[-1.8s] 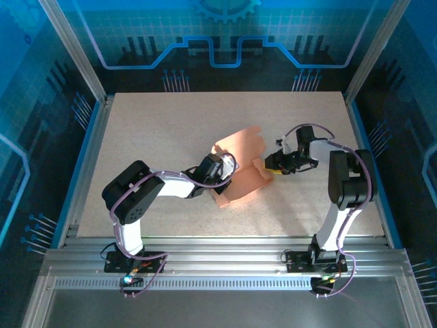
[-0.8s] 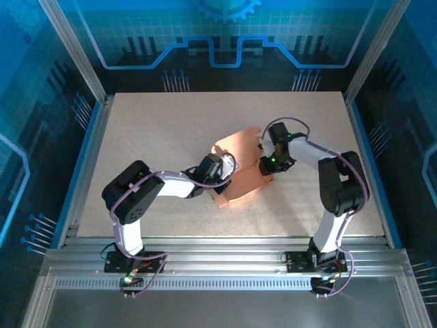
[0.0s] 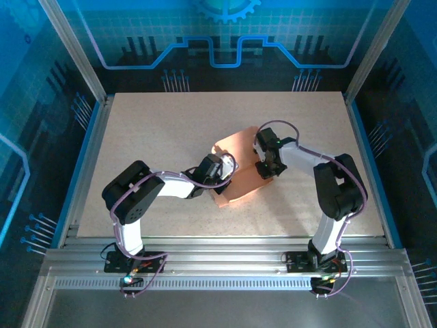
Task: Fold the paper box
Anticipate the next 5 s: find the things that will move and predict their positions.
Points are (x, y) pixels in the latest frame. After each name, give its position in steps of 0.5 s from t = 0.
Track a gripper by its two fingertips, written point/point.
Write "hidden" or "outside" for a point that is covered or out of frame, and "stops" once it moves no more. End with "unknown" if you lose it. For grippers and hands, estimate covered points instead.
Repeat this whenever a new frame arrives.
robot's right gripper: (265, 174)/(268, 172) (266, 173)/(267, 173) (265, 172)/(266, 172) (259, 175)/(266, 170) (267, 172)/(278, 169) (276, 185)/(279, 186) (272, 175)/(273, 176) (274, 169)/(286, 170) (261, 164)/(267, 160) (263, 164)/(264, 163) (266, 167)/(267, 166)

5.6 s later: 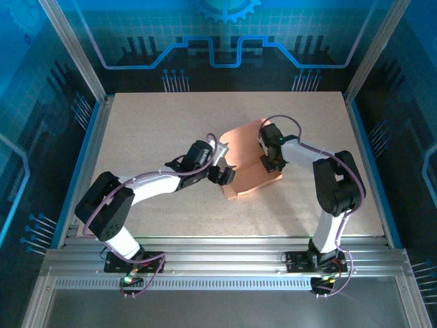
peach paper box: (251, 158) (249, 156) (250, 158) (247, 157) (244, 156) (242, 154) (239, 155) (238, 158) stops
robot's left gripper: (214, 161)/(232, 172) (214, 173)/(221, 174) (221, 168)/(224, 168) (225, 171)/(225, 171) (227, 169)/(227, 169) (224, 165)/(226, 165) (219, 163)/(222, 163) (204, 165)/(212, 165) (211, 158)/(215, 165) (223, 161)/(223, 167) (228, 167)/(228, 172)
robot's right gripper: (274, 164)/(275, 164) (272, 163)/(273, 162) (272, 166)/(273, 165) (271, 165)/(272, 165) (266, 168)/(267, 168) (263, 172)/(264, 172) (258, 175)/(259, 175) stops

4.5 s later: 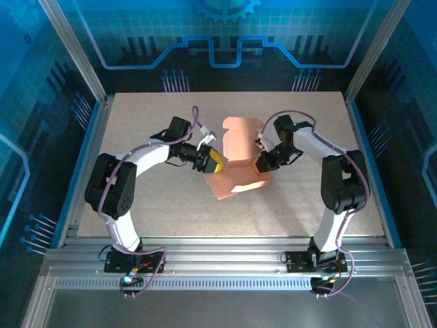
peach paper box: (242, 158) (241, 160) (240, 158) (249, 149) (259, 140) (266, 132) (265, 132) (263, 133) (260, 139) stops
robot's left gripper: (223, 161)/(223, 168) (228, 166)/(228, 171) (227, 166)/(227, 167) (225, 164)/(227, 167) (203, 146)/(214, 157) (223, 173)/(232, 188) (235, 162)/(243, 176) (237, 157)/(245, 171) (242, 165)/(245, 172) (244, 175)/(244, 175) (243, 172)/(245, 179)
robot's right gripper: (257, 171)/(258, 171) (256, 173)/(256, 173) (258, 175)/(259, 175) (258, 175)/(259, 175) (273, 166)/(274, 166) (281, 157)/(282, 157) (280, 156)/(281, 156) (277, 158)/(278, 158) (274, 161)/(275, 161) stops

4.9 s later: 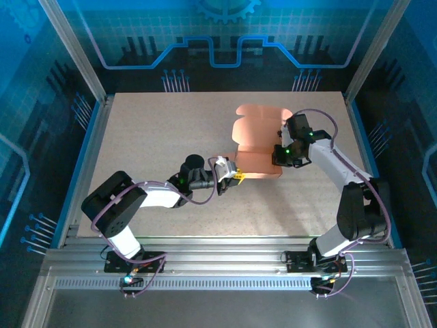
peach paper box: (259, 142) (262, 139) (264, 135) (263, 135) (263, 134) (261, 135) (255, 137) (249, 139) (243, 142) (236, 144) (227, 148)
robot's left gripper: (244, 176)/(244, 176) (236, 163)/(245, 185) (192, 153)/(210, 156) (188, 162)/(201, 152) (213, 154)/(224, 148) (219, 159)/(231, 154) (222, 161)/(232, 157) (224, 164)/(231, 159) (224, 165)/(229, 163) (221, 168)/(224, 166) (219, 172)/(220, 171)
robot's right gripper: (274, 162)/(275, 162) (277, 161)/(278, 161) (280, 157)/(281, 157) (275, 156)/(276, 156) (275, 157)/(276, 157) (275, 157)/(276, 157) (269, 158)/(270, 158) (268, 157)/(269, 157) (265, 161)/(266, 161) (260, 161)/(261, 161) (249, 161)/(255, 161)

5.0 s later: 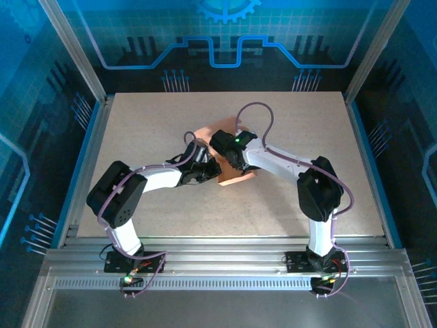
peach paper box: (227, 148) (224, 143) (226, 143) (228, 143) (224, 143) (217, 145) (215, 153) (216, 158) stops
robot's left gripper: (219, 171)/(220, 171) (218, 167)/(219, 167) (217, 165)/(217, 165) (221, 165)/(222, 164) (218, 166)/(219, 165) (209, 166)/(210, 165) (197, 171)/(197, 171) (193, 176)/(199, 176) (196, 174)/(202, 174) (197, 179)/(202, 179) (198, 180)/(202, 179)
robot's right gripper: (249, 161)/(255, 161) (246, 151)/(263, 152) (265, 170)/(275, 177) (244, 163)/(249, 169) (229, 162)/(233, 167) (257, 156)/(264, 164) (265, 161)/(276, 169) (260, 163)/(271, 169) (242, 174)/(252, 179) (234, 173)/(238, 175) (234, 175)/(238, 176)

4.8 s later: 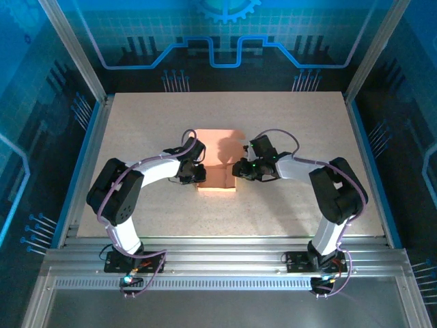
robot's left gripper: (198, 180)/(202, 179) (199, 181)/(203, 180) (200, 182)/(204, 182) (200, 182)/(205, 181) (201, 182)/(205, 181) (201, 182)/(205, 182) (202, 182)/(206, 182) (201, 182)/(209, 181) (197, 174)/(213, 172) (184, 157)/(200, 156) (188, 140)/(202, 143)
robot's right gripper: (233, 174)/(237, 175) (234, 177)/(238, 176) (237, 175)/(238, 174) (236, 180)/(243, 177) (237, 178)/(242, 176) (240, 177)/(240, 177) (240, 176)/(240, 176) (239, 180)/(250, 176) (249, 165)/(264, 164) (248, 152)/(258, 148) (245, 139)/(254, 133)

